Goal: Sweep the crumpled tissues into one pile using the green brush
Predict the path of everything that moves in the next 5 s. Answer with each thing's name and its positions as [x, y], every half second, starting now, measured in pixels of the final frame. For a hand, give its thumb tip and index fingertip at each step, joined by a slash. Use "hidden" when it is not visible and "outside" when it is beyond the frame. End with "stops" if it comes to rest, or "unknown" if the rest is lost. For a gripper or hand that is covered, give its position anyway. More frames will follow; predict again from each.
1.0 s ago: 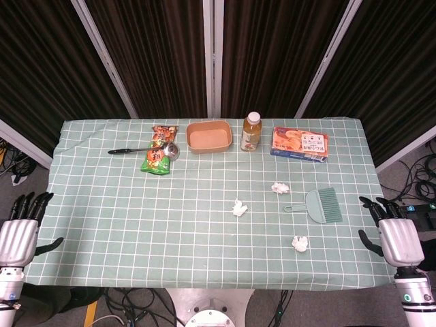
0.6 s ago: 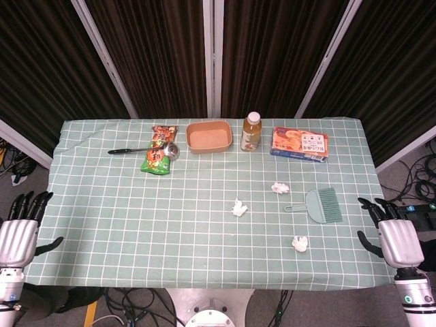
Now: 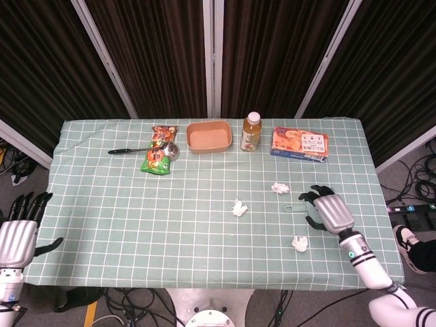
green hand brush: [320, 206] [320, 206] [320, 206] [320, 206] [322, 202] [311, 189] [275, 185] [240, 193] [264, 196] [311, 217] [310, 233]
crumpled white tissue: [280, 188] [280, 188] [280, 188] [280, 188] [280, 188] [280, 188] hidden [233, 201] stops
right robot hand: [307, 217]/[299, 198] [294, 210]/[289, 197] [294, 214]/[290, 202] [295, 212]/[291, 203] [298, 206]/[294, 198] [293, 187]/[291, 177] [260, 181]/[258, 173] [228, 191]/[226, 181] [255, 189]/[254, 180] [302, 208]/[304, 199] [300, 223]/[303, 215]

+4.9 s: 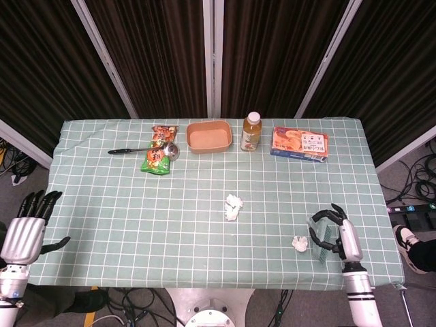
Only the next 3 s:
green hand brush: [320, 238] [284, 218] [253, 202] [241, 197] [265, 195] [302, 202] [302, 200]
crumpled white tissue: [300, 243] hidden hidden hidden [239, 208] stops
right robot hand: [310, 228]/[313, 219] [272, 210]/[275, 201] [239, 197]/[241, 188] [226, 193]/[228, 183] [249, 193]/[250, 183] [285, 204]/[282, 191] [287, 206]/[277, 181]

